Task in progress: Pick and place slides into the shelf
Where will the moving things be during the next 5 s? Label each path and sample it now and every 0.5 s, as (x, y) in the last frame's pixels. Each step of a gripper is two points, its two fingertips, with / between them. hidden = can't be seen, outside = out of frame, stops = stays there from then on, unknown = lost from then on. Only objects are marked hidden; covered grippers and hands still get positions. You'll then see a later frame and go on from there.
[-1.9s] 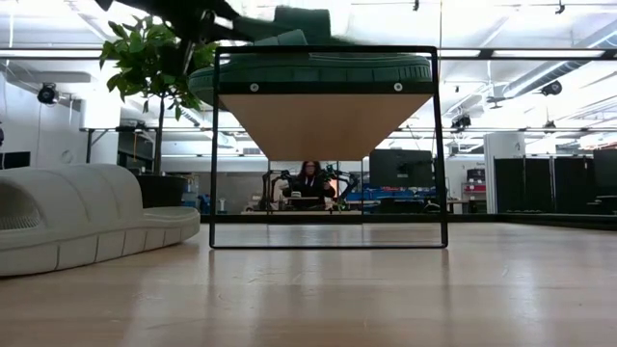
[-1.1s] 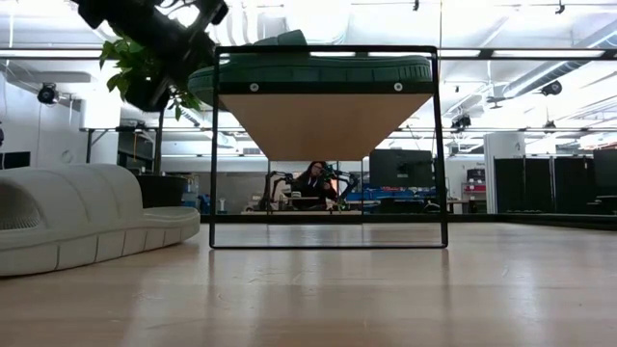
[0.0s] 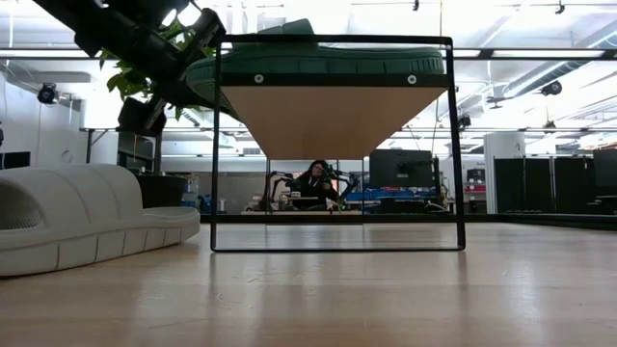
robot's left gripper: (227, 105)/(229, 102) (227, 107)/(229, 104) (220, 110)/(231, 93) (203, 110)/(216, 88) (199, 83)/(209, 60) (199, 48)/(206, 22) outside outside outside outside outside
robot's right gripper: outside outside outside outside outside outside outside (340, 35)/(340, 35) (314, 40)/(314, 41) (316, 44)/(312, 43) (340, 87)/(340, 87)

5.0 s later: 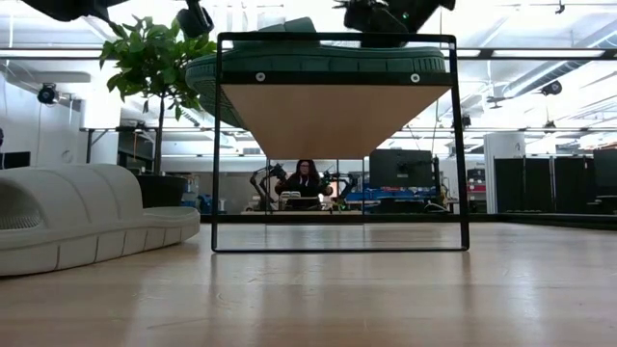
robot's left gripper: outside outside outside outside outside outside outside outside outside outside (246, 23)/outside
robot's right gripper: (340, 87)/(340, 87) (353, 116)/(353, 116) (353, 121)/(353, 121) (360, 115)/(360, 115) (331, 97)/(331, 97) (300, 107)/(300, 107) (295, 104)/(295, 104) (291, 101)/(291, 101) (286, 97)/(286, 97) (284, 90)/(284, 90) (295, 58)/(295, 58)

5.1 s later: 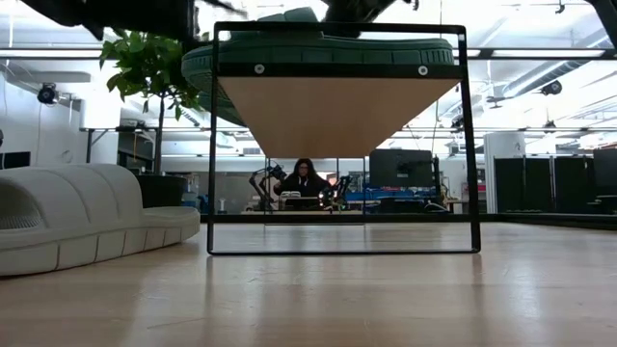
green slide sandal: (317, 52) (317, 52) (317, 52) (317, 52) (320, 51) (326, 48) stops
wooden shelf with black frame: (344, 139) (344, 139) (344, 139) (344, 139) (345, 138) (354, 135) stops
robot's left gripper: (244, 37)/(245, 14) (236, 74)/(238, 70) (233, 110)/(233, 110) (234, 114)/(234, 114) (234, 109)/(234, 109) (227, 82)/(227, 82) outside outside outside outside (124, 3)/outside
robot's right gripper: (303, 53)/(303, 53) (315, 31)/(315, 31) (315, 32)/(315, 32) (316, 34)/(316, 34) (317, 35)/(317, 35) (317, 35)/(317, 35) (316, 29)/(316, 29) outside outside outside outside

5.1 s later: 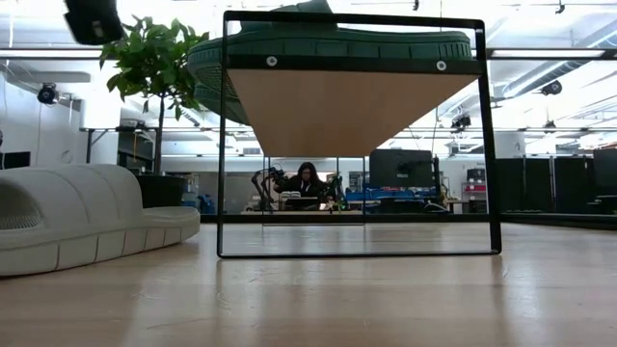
robot's left gripper: (108, 11)/outside (84, 42)/(72, 6) (20, 55)/outside outside outside outside outside outside outside outside outside

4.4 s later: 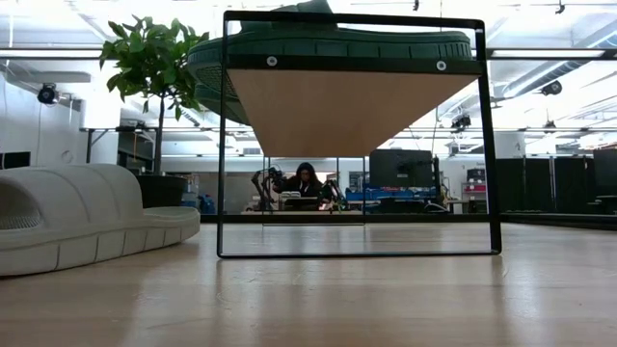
white slide sandal: hidden hidden hidden hidden hidden (17, 149) (28, 135) (41, 102) (49, 52) hidden hidden

